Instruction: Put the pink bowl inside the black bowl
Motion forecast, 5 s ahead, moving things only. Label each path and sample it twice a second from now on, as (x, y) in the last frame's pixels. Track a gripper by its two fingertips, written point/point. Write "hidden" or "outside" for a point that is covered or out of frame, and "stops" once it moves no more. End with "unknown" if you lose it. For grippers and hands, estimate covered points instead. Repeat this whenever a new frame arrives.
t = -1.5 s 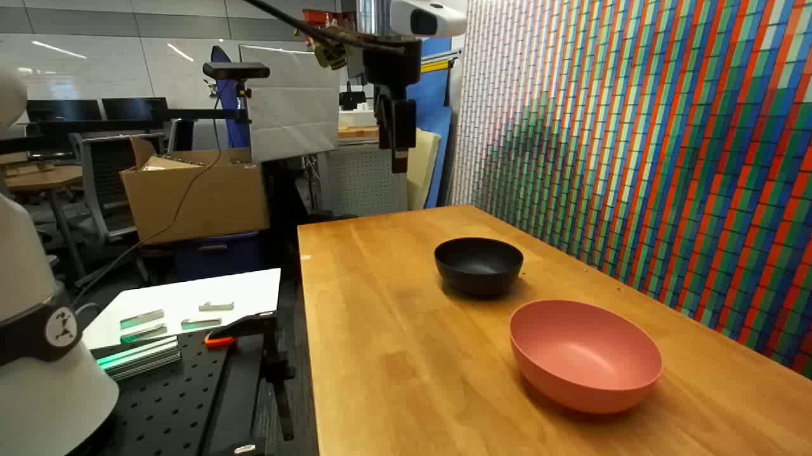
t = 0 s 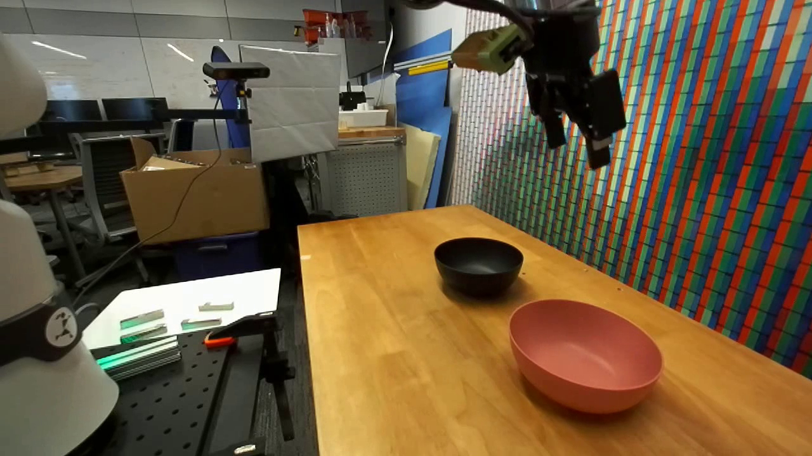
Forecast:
pink bowl: (586, 356) (586, 356) (586, 356) (586, 356) (586, 353) (597, 344) (590, 310) (541, 238) (510, 214) (497, 230) (484, 246)
gripper: (599, 165)/(559, 148) (595, 255)/(558, 227) (561, 298)/(533, 267) (550, 326)/(525, 293) (554, 340)/(541, 323) (569, 318)/(566, 313) (568, 269)/(567, 268) (521, 195)/(520, 195) (467, 187)/(466, 186) (458, 203)/(456, 201) (473, 201)/(456, 191)

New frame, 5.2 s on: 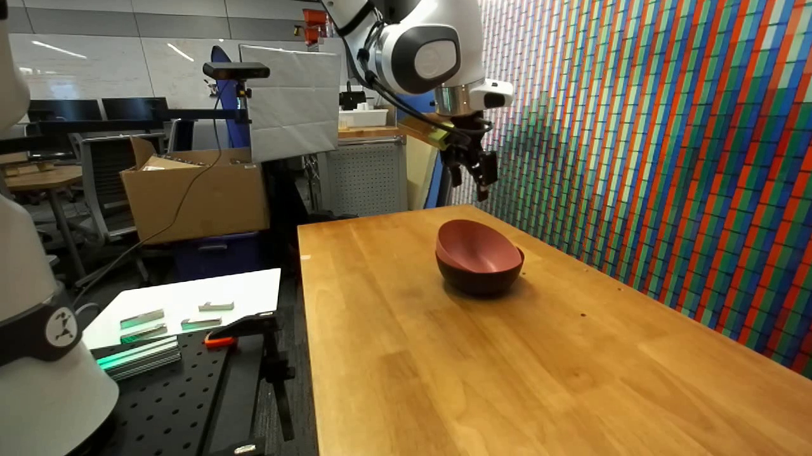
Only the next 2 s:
gripper: (482, 199)/(458, 187) (504, 183)/(475, 170) (512, 147)/(482, 135) (541, 102)/(507, 95) (541, 81)/(506, 77)

